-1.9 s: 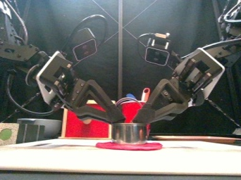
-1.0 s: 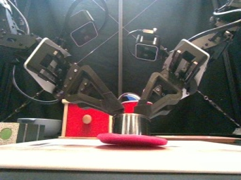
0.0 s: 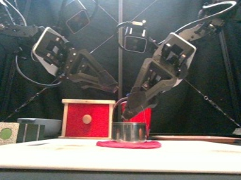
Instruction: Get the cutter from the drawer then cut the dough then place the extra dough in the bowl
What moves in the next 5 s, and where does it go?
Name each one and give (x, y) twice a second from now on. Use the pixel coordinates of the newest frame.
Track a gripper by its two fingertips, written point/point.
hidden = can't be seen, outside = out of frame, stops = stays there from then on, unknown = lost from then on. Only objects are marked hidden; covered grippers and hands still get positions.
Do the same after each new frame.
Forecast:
round metal cutter with handle: (129, 124) (130, 123) (131, 123) (132, 123) (132, 123) (132, 123) (131, 121) (131, 112) (143, 95) (186, 112) (194, 123)
pink dough: (129, 144) (130, 144) (131, 144) (131, 144) (131, 144) (131, 144) (131, 142) (131, 141) (130, 144) (122, 144) (120, 142)
left gripper: (117, 89)/(114, 92) (115, 106)/(113, 108) (113, 124)/(112, 124) (112, 138)/(111, 137) (112, 139)/(111, 138) (112, 141)/(111, 139) (113, 141)/(112, 140) (113, 141)/(112, 140) (111, 141)/(110, 140) (103, 140)/(101, 139) (102, 134)/(100, 133)
right gripper: (126, 120)/(123, 116) (128, 115)/(125, 116) (131, 110)/(127, 115) (132, 106)/(129, 114) (130, 108)/(128, 113) (128, 110)/(127, 113) (127, 108)/(126, 110) (128, 99)/(127, 101) (141, 82)/(140, 85) (180, 96)/(177, 99) (184, 101)/(179, 106)

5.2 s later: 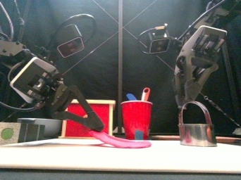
pink dough: (119, 142) (119, 144) (119, 144) (119, 144) (119, 144) (119, 144) (120, 144) (124, 130) (118, 95) (91, 75) (65, 77)
left gripper: (101, 131)/(100, 130) (107, 115)/(105, 116) (114, 119)/(111, 120) (110, 117)/(115, 114) (111, 131)/(115, 128) (111, 140)/(114, 138) (112, 142)/(114, 140) (117, 120)/(118, 120) (114, 77)/(112, 79) (88, 61)/(86, 63) (63, 63)/(62, 65)
right gripper: (186, 103)/(180, 108) (177, 96)/(169, 106) (174, 102)/(166, 110) (175, 106)/(167, 113) (175, 109)/(167, 116) (176, 111)/(167, 118) (176, 113)/(168, 120) (176, 113)/(168, 120) (176, 113)/(168, 120) (177, 115)/(168, 121) (177, 118)/(169, 124)

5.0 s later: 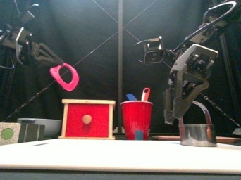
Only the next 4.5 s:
pink dough: (65, 77) (54, 91) (44, 107) (39, 113) (38, 116) (39, 114) (40, 112) hidden hidden hidden
left gripper: (63, 63)/(62, 65) (54, 81)/(53, 83) (47, 93)/(45, 95) (43, 100)/(41, 102) (43, 103)/(35, 106) (44, 101)/(30, 106) (46, 98)/(32, 105) (52, 92)/(44, 100) (58, 79)/(55, 85) (63, 71)/(61, 74)
right gripper: (177, 118)/(169, 124) (178, 120)/(169, 125) (179, 123)/(170, 128) (179, 123)/(170, 128) (178, 122)/(169, 128) (178, 122)/(169, 127) (178, 122)/(169, 127) (177, 123)/(169, 128) (150, 109)/(144, 110) (128, 98)/(125, 96)

